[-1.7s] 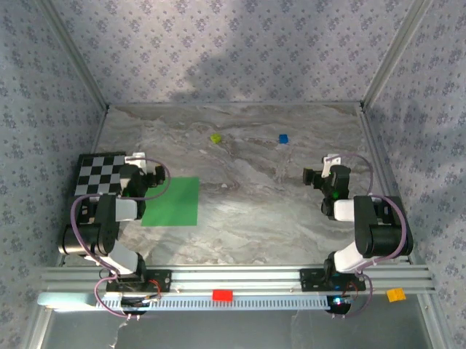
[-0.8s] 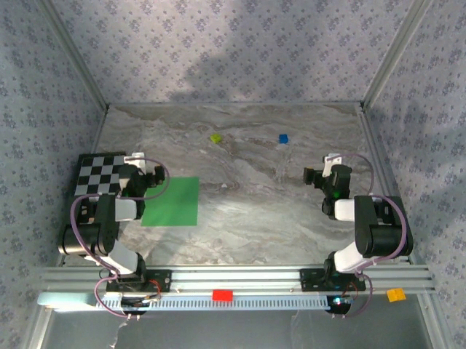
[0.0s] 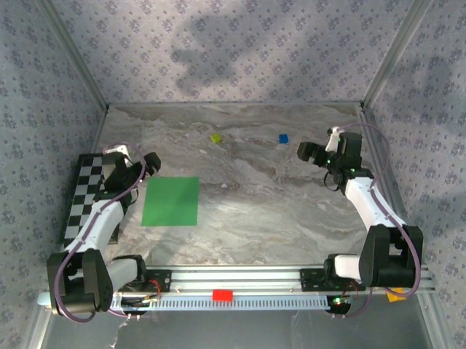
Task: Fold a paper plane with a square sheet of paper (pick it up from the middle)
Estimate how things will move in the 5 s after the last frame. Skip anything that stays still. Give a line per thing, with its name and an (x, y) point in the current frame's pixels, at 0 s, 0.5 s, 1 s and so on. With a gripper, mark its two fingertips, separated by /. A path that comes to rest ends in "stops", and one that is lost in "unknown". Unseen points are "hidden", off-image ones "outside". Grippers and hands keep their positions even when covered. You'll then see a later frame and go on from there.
green paper sheet: (171, 201) (183, 200) (196, 200) (206, 199) (211, 201) (216, 202) stops
robot's left gripper: (133, 168)/(154, 157) (166, 202)/(185, 194) (172, 204)/(193, 198) (208, 201)/(229, 199) (206, 196)/(228, 193) (204, 205)/(225, 200) (203, 206)/(227, 200) (205, 192)/(226, 191) (205, 195)/(227, 196) (205, 200)/(228, 201) (207, 201)/(229, 202)
robot's right gripper: (301, 147)/(323, 153) (264, 174)/(283, 180) (257, 179)/(277, 186) (265, 178)/(286, 187) (270, 180)/(290, 190) (269, 180)/(289, 190) (273, 176)/(293, 188) (258, 179)/(278, 186) (255, 189)/(276, 195) stops

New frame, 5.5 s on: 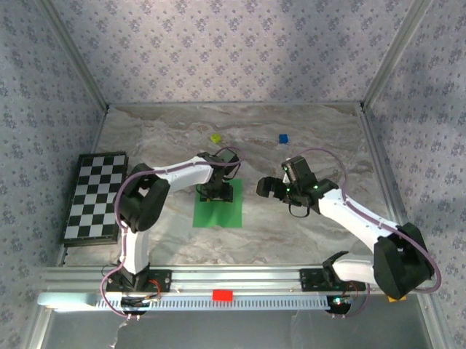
green paper sheet: (218, 202) (229, 193) (245, 192) (248, 200) (243, 201) (238, 203) stops
robot's left gripper: (210, 201)/(226, 201) (218, 190)/(230, 189) (242, 191)/(251, 187) (236, 203)/(245, 198) (226, 203)/(239, 199) (220, 202)/(232, 200) (216, 204)/(229, 202) stops
robot's right gripper: (260, 189)/(283, 195) (283, 183)/(304, 195) (292, 178)/(310, 192) (271, 185)/(287, 194) (265, 190)/(281, 197) (261, 192)/(277, 199) stops

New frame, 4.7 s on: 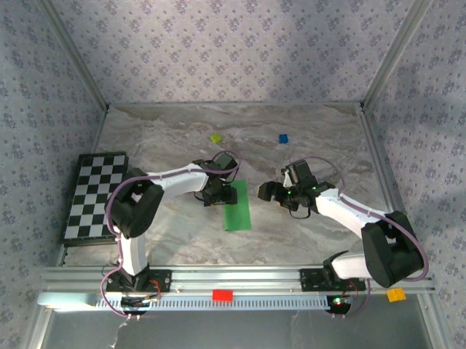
robot's left gripper: (216, 204)/(231, 203) (215, 204)/(231, 203) (215, 204)/(231, 203) (215, 204)/(231, 203) (215, 204)/(232, 203) (215, 204)/(232, 203) (215, 204)/(232, 203) (215, 205)/(232, 203) (215, 204)/(232, 203) (219, 191)/(233, 188) (238, 194)/(238, 194)
robot's right gripper: (260, 195)/(278, 201) (260, 195)/(278, 201) (260, 195)/(278, 202) (260, 197)/(275, 203) (259, 198)/(274, 203) (259, 197)/(272, 202) (252, 198)/(254, 198) (241, 198)/(241, 198) (242, 201)/(242, 201) stops

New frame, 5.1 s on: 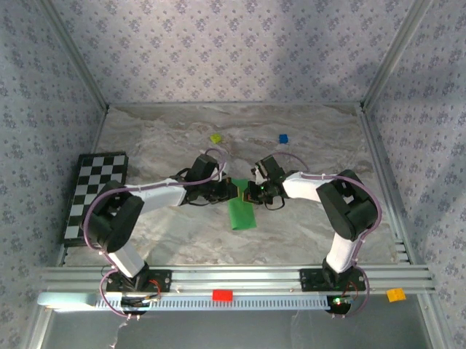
robot's left gripper: (239, 195)/(239, 195) (232, 206)/(232, 206) (230, 203)/(230, 203) (232, 213)/(232, 213) (229, 214)/(230, 214) (234, 222)/(235, 222) (232, 227)/(233, 227) (232, 229)/(234, 228) (230, 234)/(231, 234) (230, 203)/(230, 203) (232, 200)/(232, 200)

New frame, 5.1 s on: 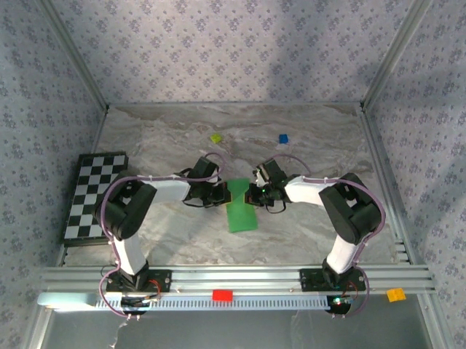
robot's left gripper: (231, 201)/(231, 201) (231, 200)/(231, 200) (229, 194)/(229, 194) (230, 191)/(230, 191) (230, 189)/(230, 188) (230, 186)/(230, 186) (232, 184)/(232, 184) (230, 183)/(230, 183) (228, 180)/(228, 180) (226, 178)/(226, 178) (222, 167)/(223, 166)

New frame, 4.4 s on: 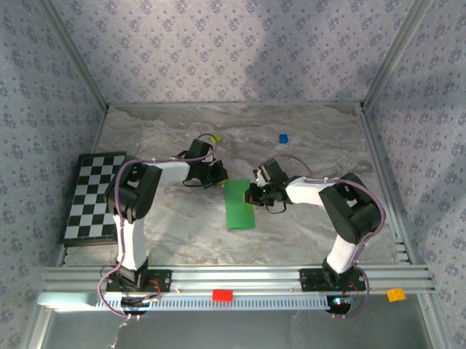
robot's left gripper: (226, 179)/(226, 179) (221, 167)/(221, 166) (233, 198)/(234, 198) (236, 217)/(238, 216) (225, 231)/(227, 231) (215, 195)/(216, 195) (229, 189)/(230, 188) (231, 193)/(231, 193) (230, 195)/(231, 194) (230, 194)/(231, 194) (233, 188)/(235, 187)
robot's right gripper: (247, 201)/(247, 201) (247, 201)/(247, 201) (247, 201)/(247, 201) (247, 201)/(247, 201) (246, 201)/(246, 201) (243, 198)/(247, 198) (257, 209)/(261, 210) (255, 212)/(261, 214) (251, 214)/(259, 218) (245, 208)/(251, 212) (245, 202)/(249, 205)

